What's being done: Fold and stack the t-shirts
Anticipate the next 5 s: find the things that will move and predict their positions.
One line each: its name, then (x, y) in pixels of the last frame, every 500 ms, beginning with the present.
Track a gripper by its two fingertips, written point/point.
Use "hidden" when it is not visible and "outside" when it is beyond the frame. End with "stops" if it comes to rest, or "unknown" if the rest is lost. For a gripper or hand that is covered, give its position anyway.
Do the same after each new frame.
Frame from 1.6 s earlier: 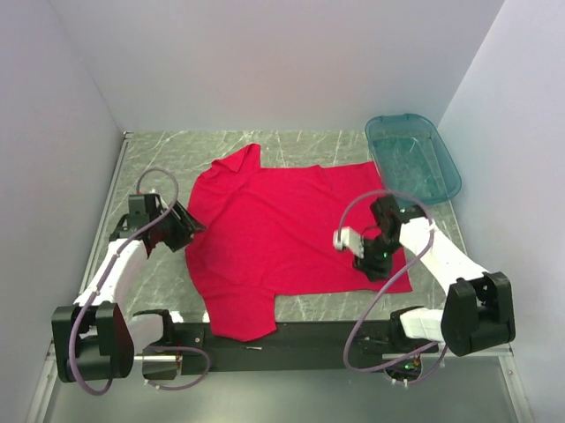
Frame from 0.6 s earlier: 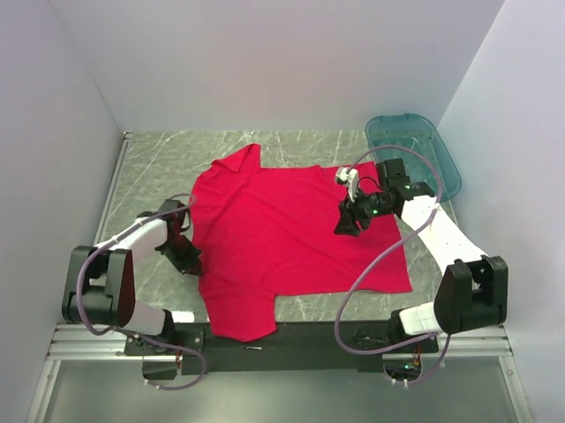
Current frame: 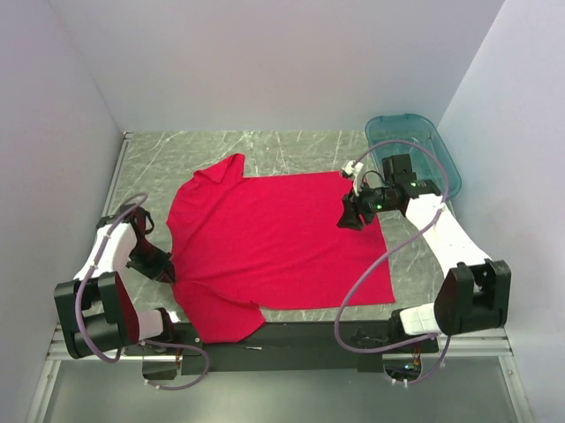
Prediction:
robot's left gripper: (173, 283)/(174, 281) (187, 211)/(202, 190) (215, 179)/(218, 173) (214, 183)/(218, 177) (214, 184)/(218, 178) (219, 180)/(222, 176) (220, 181)/(222, 178) stops
robot's right gripper: (337, 224)/(343, 215) (335, 221)/(341, 213) (336, 219)/(342, 210) (336, 219)/(343, 211) (337, 218)/(344, 210) (337, 219)/(344, 211) (337, 219)/(344, 211) (343, 189)/(356, 181) (356, 172)/(366, 164) stops

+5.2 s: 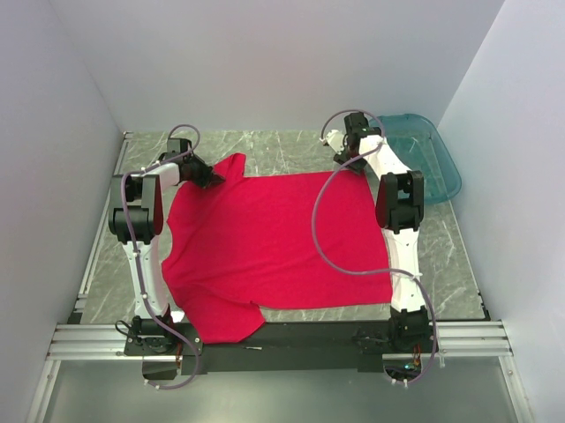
red t-shirt: (267, 245) (267, 244) (269, 243) (271, 239) (275, 218) (278, 144) (289, 141) (284, 200) (251, 234) (252, 231) (252, 220)
robot's left gripper: (224, 179)/(224, 179) (224, 179)/(224, 179) (224, 179)/(224, 179) (223, 178)/(223, 178) (208, 133)/(208, 133) (171, 53)/(171, 53) (83, 12)/(83, 12) (81, 27)/(81, 27) (158, 118)/(158, 118) (180, 141)/(180, 141) (178, 123)/(178, 123)
robot's right gripper: (357, 174)/(362, 165) (357, 173)/(359, 170) (358, 173)/(358, 173) (361, 168)/(361, 168) (357, 125)/(357, 125) (406, 59)/(406, 59) (563, 65)/(563, 65) (467, 85)/(467, 85) (356, 134)/(356, 134) (335, 136)/(335, 136) (337, 128)/(337, 128)

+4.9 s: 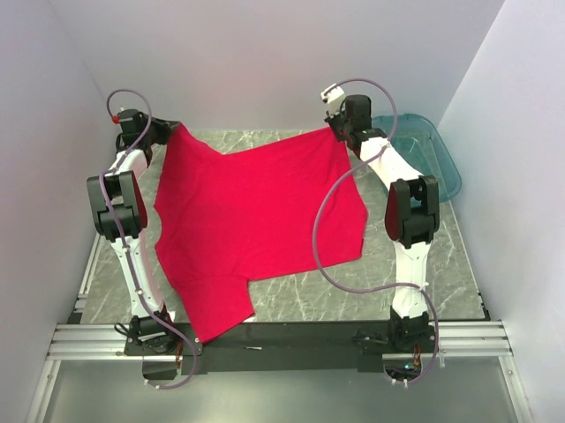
red t-shirt: (252, 220) (252, 222) (252, 223) (252, 223) (252, 224) (252, 224) (252, 225) (252, 227) (252, 229) stops
robot's left gripper: (178, 123)/(178, 123) (181, 128)/(181, 128) (180, 129)/(180, 129) (182, 133)/(182, 133) (181, 135)/(181, 135) (182, 141)/(182, 141) (182, 145)/(182, 145) (183, 153)/(183, 153) (183, 155)/(183, 155) (185, 162)/(185, 162) (185, 164)/(185, 164)
robot's right gripper: (337, 127)/(337, 127) (340, 140)/(340, 140) (342, 140)/(342, 140) (338, 137)/(338, 137) (339, 140)/(339, 140) (340, 142)/(340, 142) (344, 145)/(344, 145) (345, 147)/(345, 147) (345, 151)/(345, 151) stops

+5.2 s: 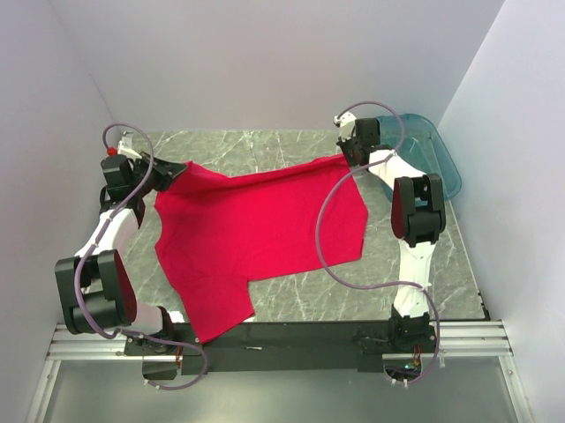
robot's left gripper: (185, 166)/(185, 166) (187, 172)/(187, 172) (188, 175)/(188, 175) (189, 182)/(189, 182) (190, 215)/(192, 211) (180, 226)/(190, 209) (183, 206)/(194, 197) (185, 210)/(197, 204) (195, 212)/(198, 211) (199, 207)/(199, 207) (222, 240)/(238, 237)
robot's right gripper: (349, 157)/(349, 157) (349, 161)/(363, 153) (344, 167)/(360, 157) (342, 171)/(357, 161) (342, 173)/(357, 163) (341, 174)/(356, 164) (333, 180)/(347, 170) stops

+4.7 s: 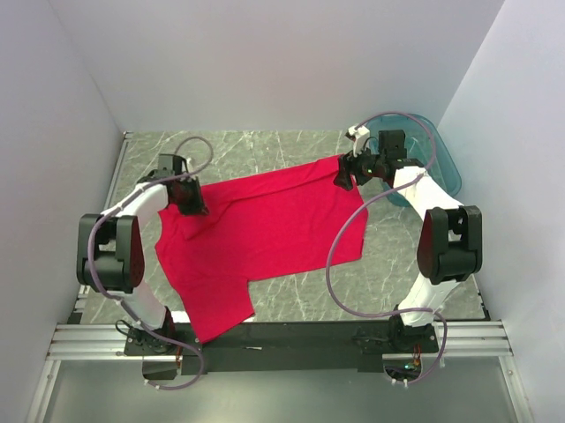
robot's left gripper: (208, 213)/(208, 213) (210, 226)/(233, 224) (190, 212)/(219, 207) (175, 219)/(200, 206) (175, 221)/(200, 208) (175, 222)/(200, 209) (176, 224)/(201, 211) stops
robot's right gripper: (334, 182)/(348, 172) (337, 181)/(351, 172) (340, 182)/(354, 174) (346, 168)/(360, 159) (347, 176)/(357, 164) (347, 175)/(354, 163) (349, 170)/(350, 169) (352, 173)/(352, 173) (354, 177)/(356, 172) (349, 149)/(350, 148) (342, 172)/(342, 172)

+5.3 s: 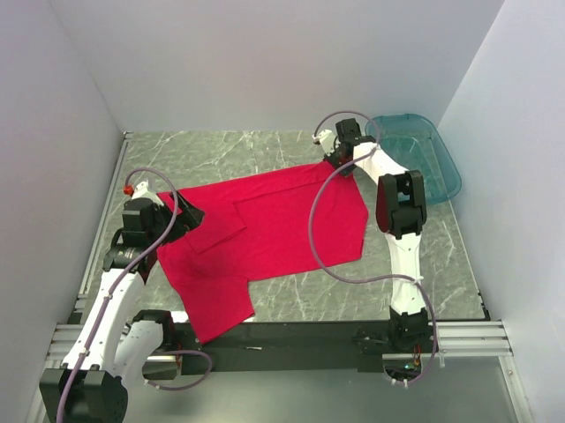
robot's left gripper: (179, 226)/(202, 213) (173, 238)/(193, 216) (171, 266)/(188, 241) (177, 244)/(196, 224) (179, 244)/(198, 225) (179, 243)/(199, 225) (184, 248)/(203, 230) (188, 253)/(206, 235) (163, 234)/(183, 215) (129, 244)/(147, 221) (125, 252)/(143, 228)
robot's right gripper: (343, 174)/(343, 174) (333, 175)/(340, 162) (344, 272)/(341, 253) (361, 269)/(359, 254) (355, 245)/(355, 245) (302, 208)/(305, 194) (329, 220)/(332, 207) (324, 225)/(327, 212) (267, 283)/(256, 264) (229, 341)/(219, 324) (220, 330)/(219, 326)

